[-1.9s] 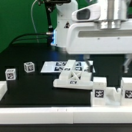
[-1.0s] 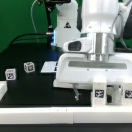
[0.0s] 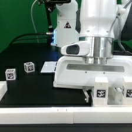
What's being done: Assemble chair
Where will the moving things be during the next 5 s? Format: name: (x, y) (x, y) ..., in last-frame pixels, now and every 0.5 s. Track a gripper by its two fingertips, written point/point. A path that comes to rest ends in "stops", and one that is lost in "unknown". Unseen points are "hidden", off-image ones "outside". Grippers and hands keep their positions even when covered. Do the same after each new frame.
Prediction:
white chair seat with legs: (113, 97) (108, 87) (107, 78) (104, 71) (103, 74) (104, 78) (103, 79) (103, 81) (103, 83) (105, 85) (105, 84)
gripper: (91, 103)/(95, 103) (86, 89)/(87, 89) (86, 77)/(87, 77) (81, 69)/(82, 69) (81, 73)/(82, 73) (84, 74)/(85, 74) (86, 70)/(87, 70) (83, 74)/(84, 74) (86, 76)/(87, 76) (88, 76)/(91, 77) (78, 75)/(98, 79)

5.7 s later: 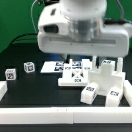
gripper: (70, 61)/(95, 63) (71, 47)/(96, 47) (65, 48)/(88, 47) (63, 47)/(85, 46) (55, 58)/(75, 56) (55, 62)/(74, 60) (56, 70)/(74, 69) (57, 69)/(74, 68) (57, 67)/(75, 66) (57, 69)/(74, 68) (61, 69)/(69, 68)

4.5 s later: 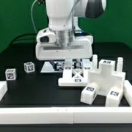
white chair back with cross brace: (77, 73) (76, 70) (76, 67) (75, 62) (73, 60) (69, 60) (65, 62) (60, 66) (56, 70) (53, 74) (52, 77)
gripper: (57, 69)/(74, 68) (61, 69)/(69, 68) (59, 64)/(66, 63) (58, 64)/(64, 62) (58, 64)/(62, 61) (58, 66)/(58, 63) (58, 67)/(55, 64) (64, 73)/(58, 70) (62, 74)/(54, 71) (59, 83)/(52, 79) (61, 80)/(49, 73)

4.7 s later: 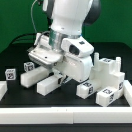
gripper: (59, 83)/(52, 79) (61, 77)/(49, 67) (59, 75)/(53, 66) (48, 72)/(58, 63) (38, 70)/(56, 66) (37, 68)/(59, 68) (35, 68)/(52, 72) (36, 69)/(49, 74) (33, 71)/(47, 76) (34, 74)/(47, 80) (36, 75)/(44, 78)

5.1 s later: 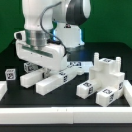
white chair seat with legs: (104, 81) (104, 81) (104, 81) (104, 81) (104, 81) (104, 81) (104, 81) (104, 81) (102, 82) (101, 84) (100, 86)
white chair back with cross brace: (52, 77) (59, 52) (63, 52) (83, 44) (100, 42) (104, 46) (114, 46) (114, 51) (112, 56) (110, 61) (108, 69)
gripper: (38, 75)/(44, 77) (43, 53)/(50, 54) (50, 54)/(56, 55) (69, 38)/(76, 38) (82, 46)/(89, 47) (90, 42)/(98, 43) (96, 46)/(105, 47) (95, 50)/(103, 52) (94, 55)/(102, 57) (87, 59)/(98, 61) (79, 59)/(99, 62)

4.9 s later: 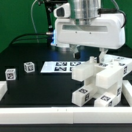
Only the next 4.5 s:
gripper: (80, 59)/(99, 62) (79, 58)/(99, 61) (74, 48)/(95, 49) (72, 48)/(93, 49) (55, 47)/(77, 46) (50, 53)/(71, 53) (40, 55)/(61, 55) (20, 57)/(41, 55) (15, 57)/(35, 56) (1, 60)/(20, 59)

